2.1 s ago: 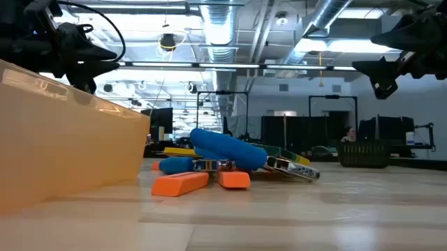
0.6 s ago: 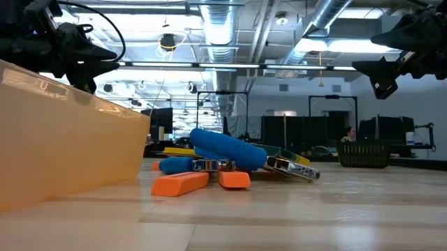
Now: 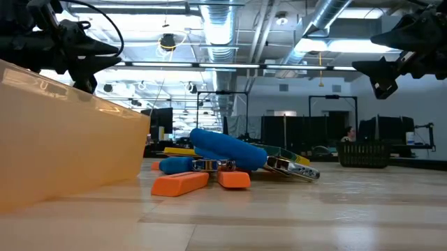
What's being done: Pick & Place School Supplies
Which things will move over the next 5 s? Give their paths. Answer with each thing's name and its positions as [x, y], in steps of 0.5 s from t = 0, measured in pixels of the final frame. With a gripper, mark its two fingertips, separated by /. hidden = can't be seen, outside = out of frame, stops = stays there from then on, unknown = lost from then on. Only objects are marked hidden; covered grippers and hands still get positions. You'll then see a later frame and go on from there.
robot's left gripper: [122, 62]/[120, 55] [126, 55]/[125, 48] [120, 20]/[117, 12] outside outside outside [204, 29]/[204, 23] [199, 51]/[199, 46] [195, 48]/[195, 44] stops
robot's right gripper: [368, 51]/[351, 73] [367, 49]/[351, 71] [367, 0]/[353, 27] outside/[367, 11] [370, 0]/[358, 26] outside/[333, 4] outside/[292, 6] [311, 76]/[317, 85] [340, 63]/[370, 91] [285, 105]/[318, 135] [282, 130]/[313, 161]

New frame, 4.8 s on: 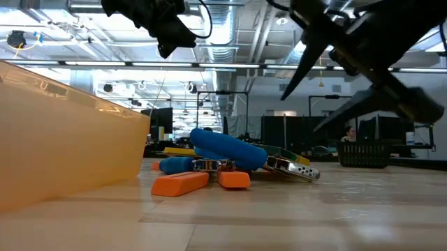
green and yellow crayon box: [275, 154] [275, 154] [270, 153] [265, 152] [259, 151] [248, 140] [220, 76] [164, 37] [92, 20] hidden hidden
yellow crayon box: [184, 152] [184, 152] [180, 153] [176, 155] [173, 156] stops
robot's left gripper: [195, 46]/[194, 41] [192, 49]/[192, 44] [187, 53]/[188, 48] [186, 57]/[186, 52] [180, 63]/[181, 58] [180, 63]/[180, 58] [182, 62]/[182, 57] [178, 68]/[180, 64] stops
robot's right gripper: [280, 113]/[310, 142] [276, 146]/[307, 178] [262, 146]/[288, 177] [258, 147]/[281, 174] [260, 157]/[269, 166] [253, 147]/[254, 149] [241, 85]/[242, 87] [189, 36]/[189, 38] [115, 28]/[116, 31] [72, 63]/[73, 66] [84, 47]/[94, 90]

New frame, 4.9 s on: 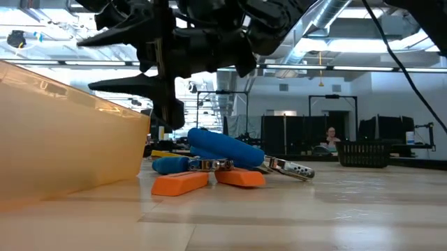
yellow crayon box: [172, 156] [172, 156] [172, 156] [172, 156] [172, 156] [173, 155] [174, 154] [186, 120] [195, 94] hidden [34, 47]
robot's left gripper: [178, 67]/[179, 63] [179, 67]/[180, 62] [155, 113]/[159, 105] [143, 138]/[150, 127] [158, 155]/[167, 143] [163, 161]/[172, 149] [173, 159]/[180, 149] [183, 143]/[184, 141] [184, 46]/[184, 43] [74, 5]/[72, 0] outside
robot's right gripper: [81, 51]/[90, 88] outside/[123, 4] outside outside outside outside outside outside outside outside outside

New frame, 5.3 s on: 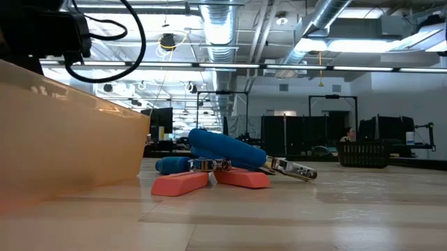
yellow crayon box: [254, 165] [254, 165] [254, 165] [254, 165] [254, 165] [254, 165] [254, 165] [257, 165] [274, 157] [270, 95] hidden
robot's left gripper: outside outside [189, 81]/[190, 65] [209, 138]/[212, 125] [207, 155]/[211, 143] [209, 160]/[213, 148] [209, 163]/[213, 153] [221, 166]/[226, 154] [248, 156]/[248, 155] [257, 82]/[257, 82] [171, 12]/[171, 12]

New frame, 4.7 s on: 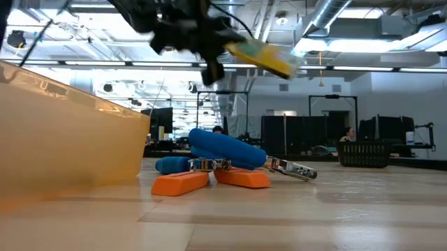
robot's left gripper: [242, 40]/[242, 40] outside outside outside outside outside outside outside outside outside outside
robot's right gripper: outside outside outside outside outside/[229, 16] [231, 86]/[232, 100] [221, 108]/[222, 123] [208, 128]/[210, 142] [204, 133]/[206, 146] [215, 159]/[218, 171] [209, 162]/[211, 165]

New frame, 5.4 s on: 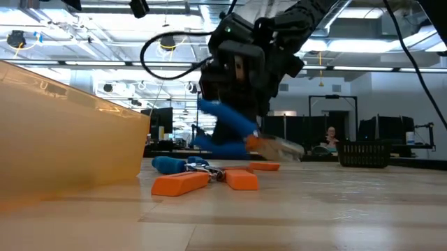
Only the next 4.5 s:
blue-handled hole punch: [244, 136] [264, 119] [283, 103] [310, 114] [344, 144] stops
dark plastic basket: [363, 154] [363, 154] [363, 154] [360, 154] [354, 153] stops
robot's right gripper: [209, 151]/[209, 152] [211, 102]/[211, 103] [260, 103]/[261, 103] [314, 110]/[314, 110] [354, 124]/[355, 124] [344, 119]/[344, 119] [335, 118]/[341, 120] [336, 121]/[349, 124] [351, 142]/[354, 140] [352, 142]/[351, 141]

